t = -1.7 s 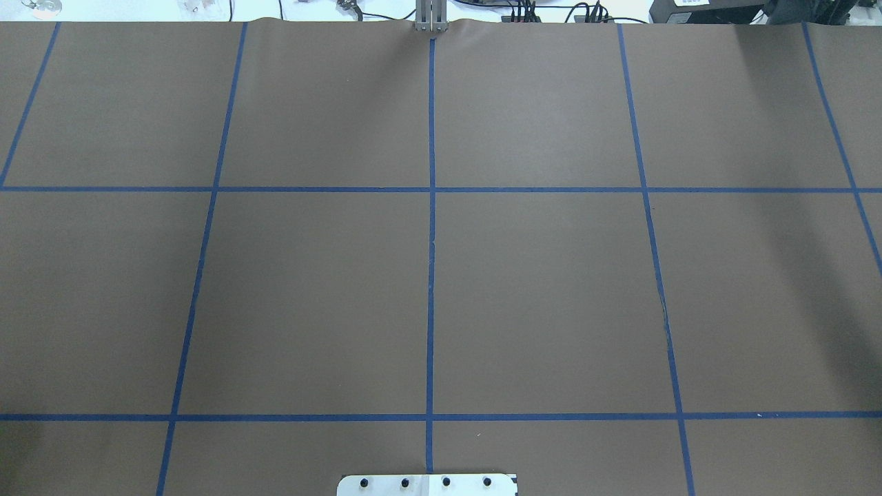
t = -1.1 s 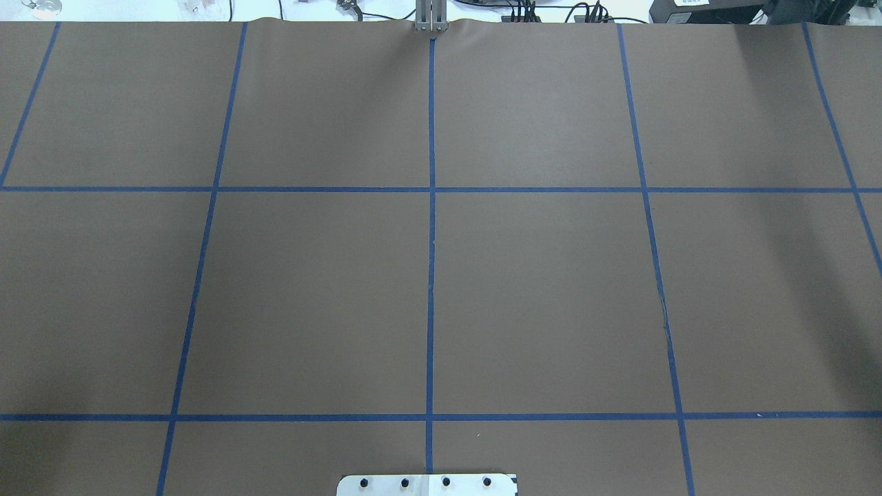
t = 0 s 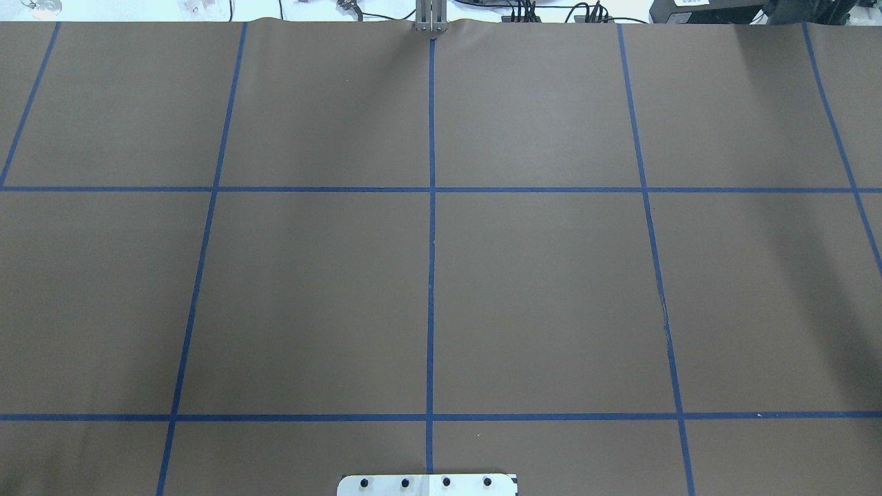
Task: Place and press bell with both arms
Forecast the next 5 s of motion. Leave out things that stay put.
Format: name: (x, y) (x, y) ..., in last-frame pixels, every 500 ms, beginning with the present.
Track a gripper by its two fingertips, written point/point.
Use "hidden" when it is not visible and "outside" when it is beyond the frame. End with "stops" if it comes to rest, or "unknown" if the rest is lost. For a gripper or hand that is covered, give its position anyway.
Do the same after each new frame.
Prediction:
light blue bell: hidden hidden hidden hidden hidden hidden hidden (384, 215) (430, 224) (443, 227) (443, 218)
robot's left gripper: outside outside outside (112, 470)/(138, 427) (163, 309)/(198, 282) (230, 215)/(271, 202) (318, 192)/(356, 188) (372, 207)/(406, 209) (418, 214)/(451, 216) (428, 214)/(460, 216) (427, 206)/(459, 208)

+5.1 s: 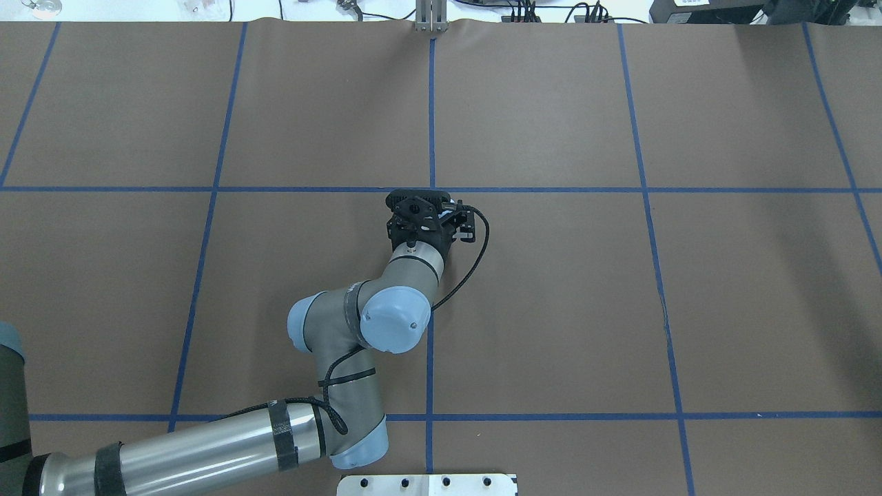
robot's left gripper: (427, 202)/(459, 203) (417, 184)/(449, 185) (422, 181)/(454, 182) (419, 176)/(452, 176) (409, 160)/(457, 162) (359, 115)/(407, 121) (167, 122)/(215, 134) outside/(31, 165) outside outside outside
robot's right gripper: outside outside outside outside outside outside (800, 125)/(854, 122) (604, 140)/(662, 141) (507, 172)/(549, 174) (452, 174)/(452, 174) (432, 180)/(432, 180)

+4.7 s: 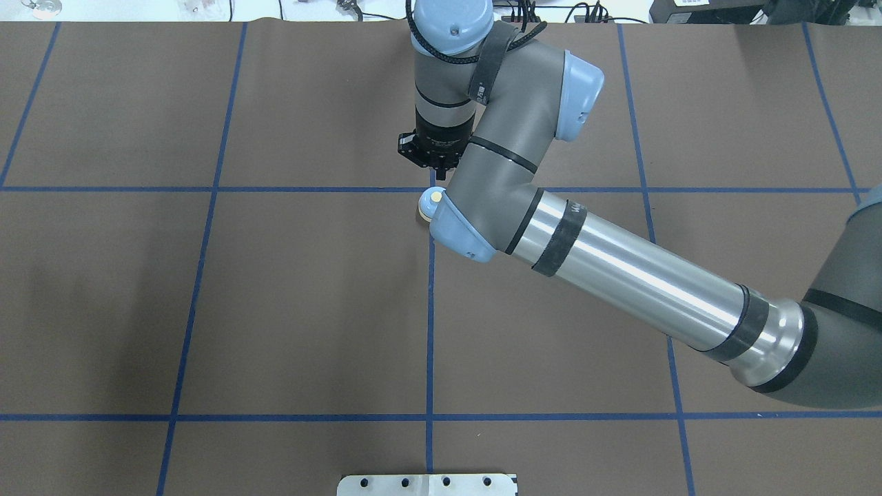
robot's right gripper: (441, 175)/(441, 175) (429, 182)/(429, 182) (432, 185)/(432, 185) (435, 185)/(435, 185) (436, 185)/(436, 185) (435, 187)/(435, 187) (437, 194)/(437, 194) (432, 177)/(432, 177) (475, 152)/(493, 152) (639, 149)/(692, 135) (845, 167)/outside

